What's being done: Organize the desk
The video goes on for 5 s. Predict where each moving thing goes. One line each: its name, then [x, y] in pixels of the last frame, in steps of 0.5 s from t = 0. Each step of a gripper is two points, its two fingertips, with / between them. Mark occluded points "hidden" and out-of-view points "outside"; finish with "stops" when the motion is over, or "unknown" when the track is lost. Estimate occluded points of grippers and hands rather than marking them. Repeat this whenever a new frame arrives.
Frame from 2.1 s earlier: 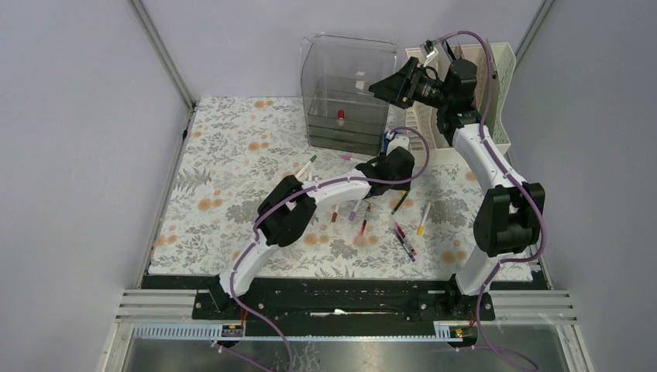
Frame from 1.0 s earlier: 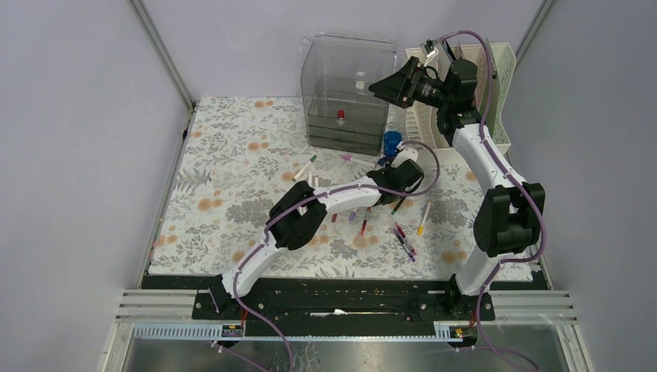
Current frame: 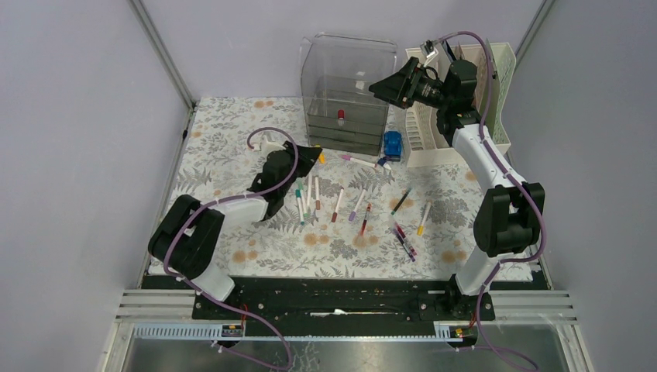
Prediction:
small yellow tube: [321, 157] [329, 109] [333, 100] [338, 93] [350, 96] [362, 99] stops
robot's left gripper: [318, 152]/[320, 148] [326, 106]/[326, 102] [327, 94]/[327, 90] [330, 98]/[328, 87] [327, 109]/[326, 100] [321, 126]/[326, 118] [321, 158]/[349, 156] [312, 161]/[337, 155] [367, 178]/[380, 172] [380, 181]/[390, 174] [377, 169]/[383, 161]

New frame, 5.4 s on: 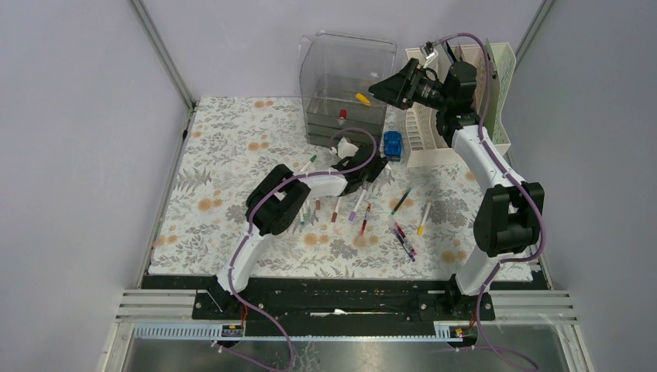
robot's left gripper: [380, 168]/[385, 161] [380, 166]/[384, 161] [382, 166]/[384, 161] [379, 169]/[379, 168] [370, 177]/[382, 166] [381, 167]/[386, 164] [389, 158]/[390, 158] [387, 158]/[388, 157] [386, 158]/[387, 157] [378, 170]/[380, 168] [369, 169]/[377, 165]

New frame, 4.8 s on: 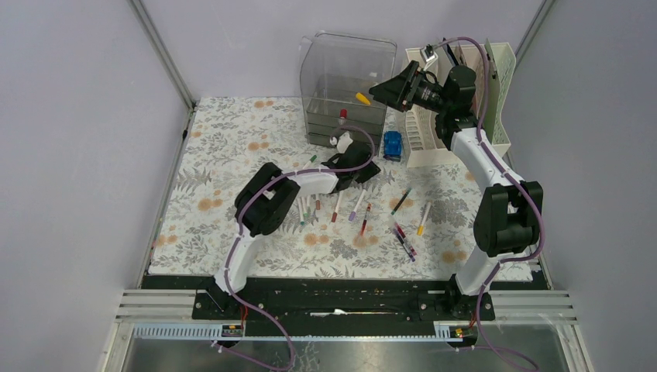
small blue bottle with white cap: hidden hidden hidden hidden hidden hidden [339, 171] [334, 143] [338, 111] [346, 101] [357, 102]
robot's left gripper: [374, 172]/[378, 169] [367, 162]/[377, 158] [365, 164]/[377, 161] [365, 168]/[376, 167] [368, 170]/[375, 169] [368, 177]/[370, 177] [347, 170]/[349, 169] [328, 130]/[329, 129] [336, 104]/[336, 102] [333, 101]/[333, 90] [331, 109]/[332, 98]

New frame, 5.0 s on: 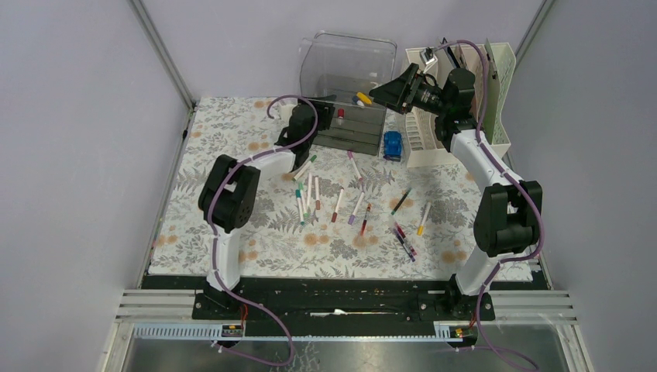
robot's left gripper: [332, 107]/[333, 96] [312, 130]/[316, 120] [262, 141]/[288, 132] [258, 172]/[282, 163] [264, 178]/[287, 170] [269, 180]/[290, 171] [295, 182]/[310, 171] [363, 184]/[374, 168] [384, 167]/[389, 155] [385, 167]/[389, 156] [387, 162]/[389, 155]
robot's right gripper: [370, 92]/[374, 98] [370, 92]/[374, 98] [369, 96]/[374, 101] [369, 98]/[374, 102] [369, 103]/[374, 106] stops

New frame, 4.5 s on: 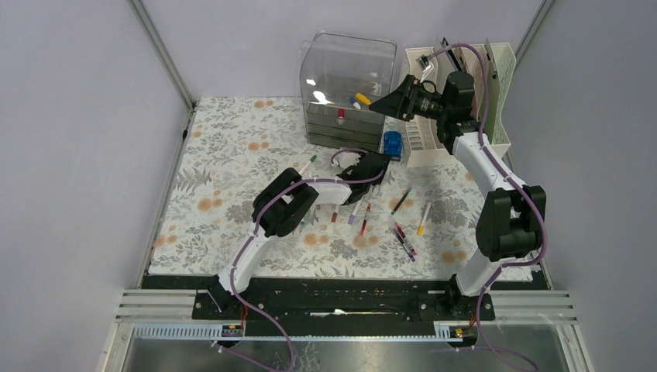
robot's left gripper: [385, 167]/[389, 156] [388, 162]/[390, 155] [387, 158]/[388, 154] [384, 162]/[384, 159] [375, 170]/[378, 163] [390, 162]/[393, 153] [393, 159]/[395, 150] [392, 158]/[393, 156] [391, 160]/[391, 158] [385, 155]/[386, 154] [395, 145]/[395, 145]

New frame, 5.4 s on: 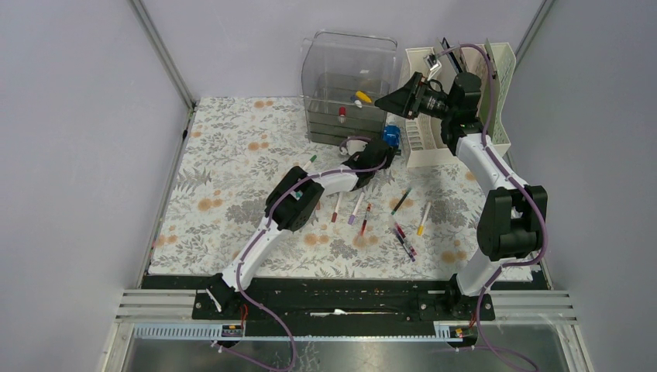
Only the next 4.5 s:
small dark blue bottle: [393, 152] [387, 160] [375, 173] [375, 171] [375, 171] [375, 171] hidden hidden hidden hidden
robot's left gripper: [394, 147]/[394, 147] [388, 152]/[388, 152] [374, 164]/[375, 163] [368, 154]/[371, 149] [372, 164]/[380, 158] [365, 166]/[375, 169] [377, 152]/[383, 162] [374, 168]/[377, 180] [374, 165]/[377, 177] [375, 162]/[378, 175]

